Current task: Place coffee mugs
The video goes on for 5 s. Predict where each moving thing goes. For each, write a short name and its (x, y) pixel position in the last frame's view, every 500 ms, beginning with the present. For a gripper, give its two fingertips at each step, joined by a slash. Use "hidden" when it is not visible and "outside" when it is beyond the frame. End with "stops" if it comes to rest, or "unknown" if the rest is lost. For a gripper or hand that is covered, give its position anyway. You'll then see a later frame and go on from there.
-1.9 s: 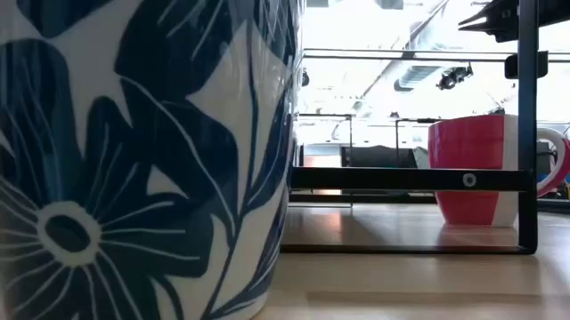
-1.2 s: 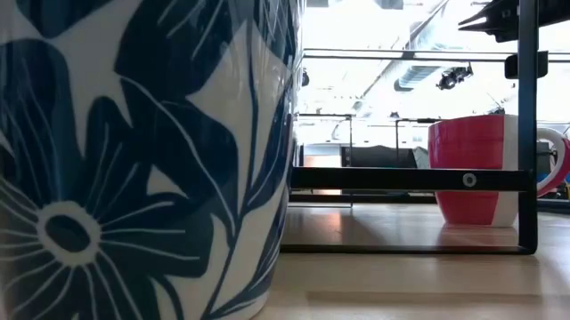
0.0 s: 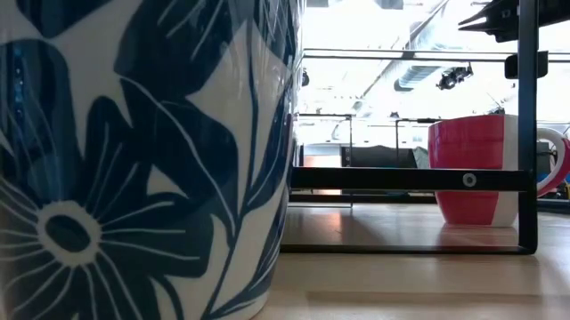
right gripper: (458, 24)/(458, 29) (458, 24)/(458, 29) (457, 25)/(457, 30) (452, 27)/(452, 32) (440, 28)/(440, 33) outside outside outside outside (461, 107)/(467, 108) (463, 148)/(473, 151)

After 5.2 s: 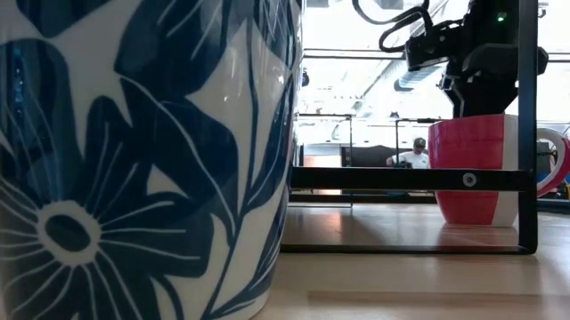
pink and white mug: (488, 170) (490, 169) (493, 168) (471, 147) (418, 96) (357, 111) (333, 131) (331, 136) (332, 139) (332, 142) (332, 144)
right gripper: (461, 156)/(474, 160) (462, 164)/(473, 167) (470, 165)/(476, 167) (462, 143)/(467, 145) (424, 92)/(429, 93) (368, 105)/(372, 105) (348, 124)/(351, 125) (347, 130)/(351, 131) (347, 133)/(351, 134) (347, 135)/(352, 136) (347, 138)/(353, 139)

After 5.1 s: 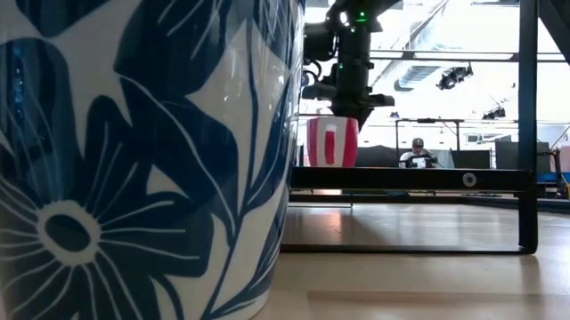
right gripper: (346, 139)/(353, 140) (340, 120)/(349, 123) (334, 102)/(345, 105) (364, 69)/(374, 76) (419, 26)/(425, 37) (430, 34)/(433, 48) (439, 40)/(440, 56) (444, 45)/(445, 62) (448, 47)/(448, 64) stops

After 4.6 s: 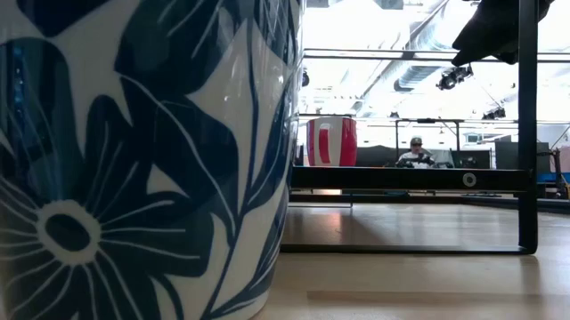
right gripper: (452, 47)/(452, 64) (452, 46)/(452, 63) (452, 46)/(452, 62) (451, 45)/(451, 62) (449, 42)/(449, 60) (447, 36)/(447, 56) (448, 35)/(448, 55) stops
left gripper: outside outside outside outside outside outside (258, 129)/(263, 129) (261, 134)/(265, 134) (259, 136)/(264, 136) (259, 137)/(264, 137) (258, 140)/(268, 140)

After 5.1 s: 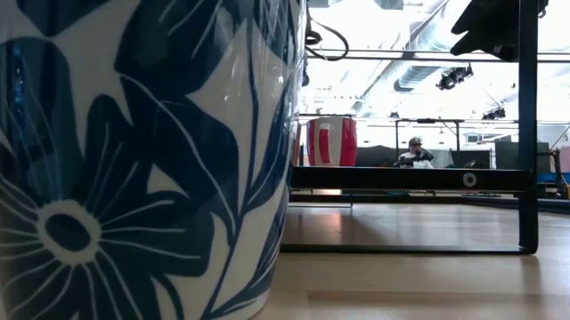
right gripper: (452, 32)/(450, 53) (453, 31)/(452, 52) (452, 29)/(450, 50) (446, 18)/(442, 39) (439, 2)/(435, 24) (458, 13)/(455, 31) (538, 77)/(537, 82) (568, 122)/(568, 124) (568, 151)/(568, 154) (567, 164)/(568, 167) (562, 169)/(568, 171)
left gripper: (258, 140)/(269, 140) (257, 132)/(272, 132) (252, 104)/(266, 104) outside outside outside outside outside outside outside outside

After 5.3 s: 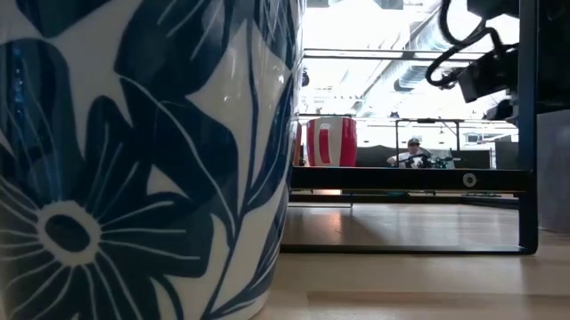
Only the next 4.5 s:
gray mug: (566, 169) (502, 111) (437, 54) (366, 27) (307, 50) (286, 80) (276, 100) (275, 108) (276, 113) (277, 118)
right gripper: (559, 172)/(567, 173) (503, 112)/(510, 114) (446, 53)/(452, 55) (380, 30)/(385, 31) (320, 61)/(325, 62) (301, 88)/(305, 90) (294, 103)/(298, 104) (294, 110)/(298, 111) (295, 116)/(300, 117) (296, 121)/(301, 123)

